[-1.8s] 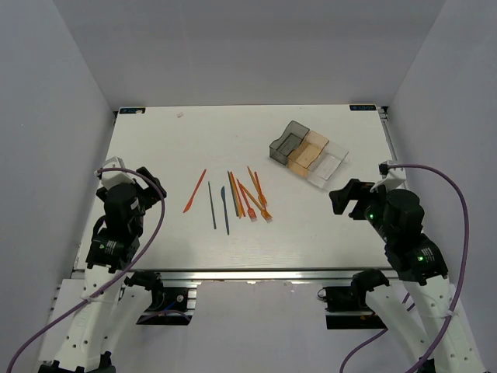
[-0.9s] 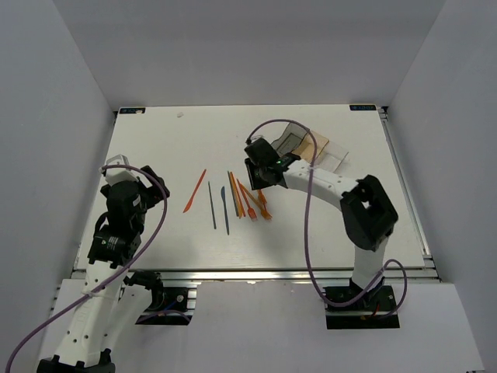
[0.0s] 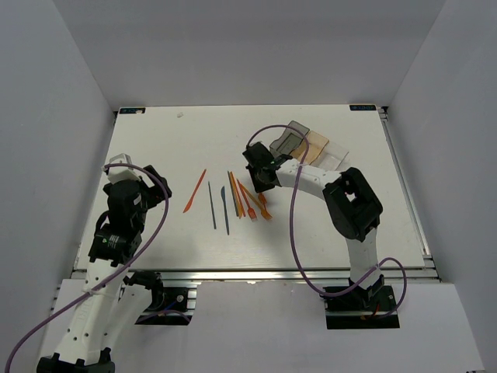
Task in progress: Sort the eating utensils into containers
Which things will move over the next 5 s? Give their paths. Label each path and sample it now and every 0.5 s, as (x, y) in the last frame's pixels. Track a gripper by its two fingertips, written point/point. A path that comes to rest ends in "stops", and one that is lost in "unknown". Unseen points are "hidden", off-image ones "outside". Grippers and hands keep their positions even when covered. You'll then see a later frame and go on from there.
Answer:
red-orange chopstick: (260, 190) (264, 196) (267, 192) (315, 161) (331, 156) (328, 157) stops
robot's right gripper: (260, 189)/(262, 188) (260, 191)/(260, 191) (265, 186)/(265, 186) (320, 152)/(320, 152) (340, 148)/(340, 148) (333, 153)/(333, 153) (327, 155)/(332, 158) (282, 146)/(297, 147) (248, 189)/(254, 187) (236, 189)/(240, 187) (236, 193)/(239, 192)

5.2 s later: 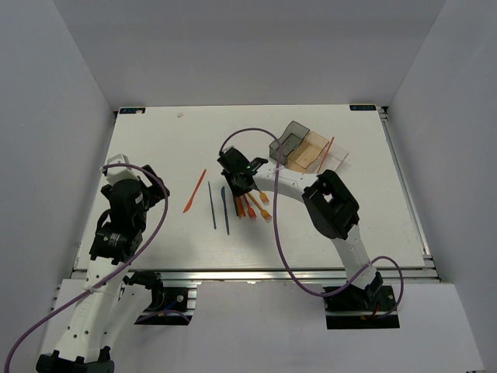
red-orange chopstick: (238, 194) (240, 194) (239, 194) (260, 169) (313, 153) (331, 157) stops
robot's right gripper: (237, 193)/(239, 192) (238, 195)/(240, 194) (239, 195)/(239, 195) (254, 173)/(254, 173) (332, 144)/(332, 144) (335, 156)/(335, 156) (329, 157)/(336, 161) (273, 160)/(278, 160) (218, 194)/(221, 192) (222, 196)/(225, 194) (226, 196)/(229, 194)

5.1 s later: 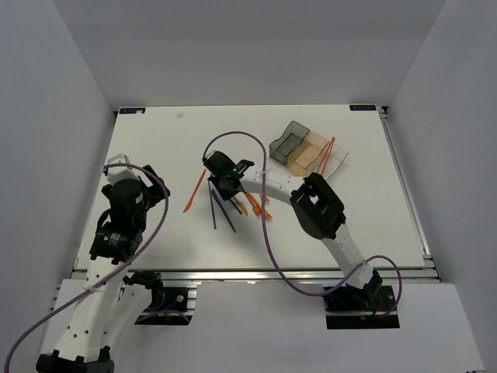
dark blue chopstick: (227, 195) (242, 168) (314, 148) (331, 153) (334, 161) stops
dark blue chopstick: (212, 205) (212, 205) (212, 205) (212, 205) (212, 205) (212, 205) (212, 205) (212, 205) (212, 207) (242, 187) (304, 146)
robot's right gripper: (227, 195)/(227, 195) (230, 181)/(230, 181) (326, 144)/(326, 144) (333, 151)/(333, 151) (329, 153)/(335, 157) (260, 156)/(273, 157) (211, 201)/(218, 198) (210, 212)/(215, 210) (213, 216)/(213, 216) (218, 207)/(218, 207) (325, 152)/(325, 152)

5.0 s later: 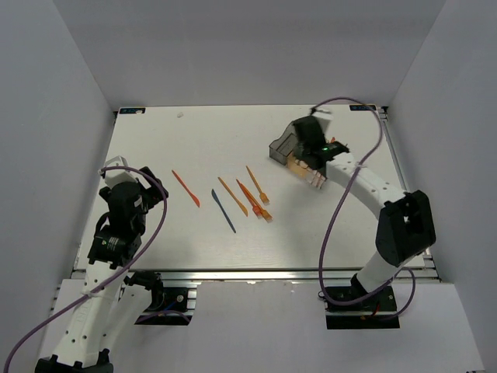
dark blue chopstick: (303, 146) (336, 149) (331, 161) stops
yellow-orange plastic fork: (258, 186) (258, 186) (258, 186) (258, 186) (258, 186) (258, 186) (258, 184) (288, 140) (307, 146) stops
robot's right gripper: (300, 151)/(300, 151) (335, 154)/(335, 154) (331, 168)/(333, 169) (321, 158)/(328, 161) (257, 183)/(267, 180) (257, 185)/(261, 183) (256, 180)/(256, 180) (307, 130)/(307, 130) (311, 143)/(311, 143) (306, 146)/(311, 149) (274, 137)/(295, 142)

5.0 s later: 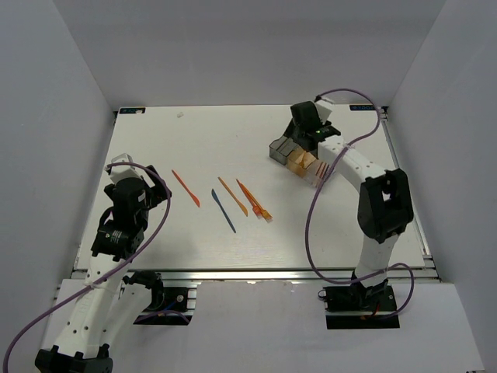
yellow-orange plastic fork: (257, 204) (257, 204) (257, 204) (257, 203) (260, 199) (283, 172) (309, 144) (311, 150) (313, 153) stops
robot's right gripper: (292, 132)/(309, 140) (253, 191)/(262, 188) (253, 201)/(258, 199) (258, 206)/(261, 204) (259, 203)/(260, 203) (268, 194)/(268, 194) (317, 131)/(317, 131) (314, 150)/(314, 150) (309, 150)/(316, 153) (254, 154)/(267, 153) (243, 191)/(251, 187)

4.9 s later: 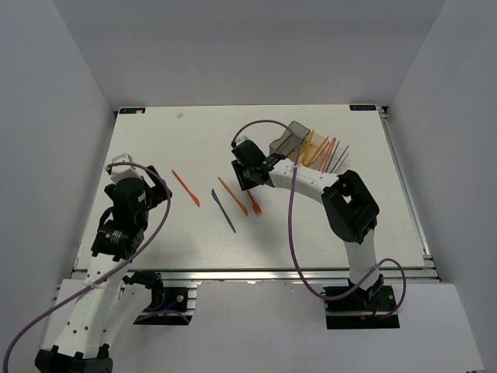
red-orange plastic fork: (251, 197) (251, 197) (256, 195) (276, 177) (302, 158) (314, 155) stops
yellow-orange plastic knife: (234, 197) (234, 197) (234, 197) (234, 197) (234, 197) (234, 197) (234, 197) (234, 197) (234, 197) (234, 198) (257, 150)
robot's right gripper: (243, 185)/(251, 181) (244, 191)/(250, 188) (252, 195)/(252, 195) (308, 133)/(308, 133) (313, 146)/(313, 146) (310, 146)/(318, 150) (263, 151)/(279, 150) (234, 194)/(242, 190) (222, 188)/(226, 185) (225, 188)/(225, 188) (268, 119)/(268, 119)

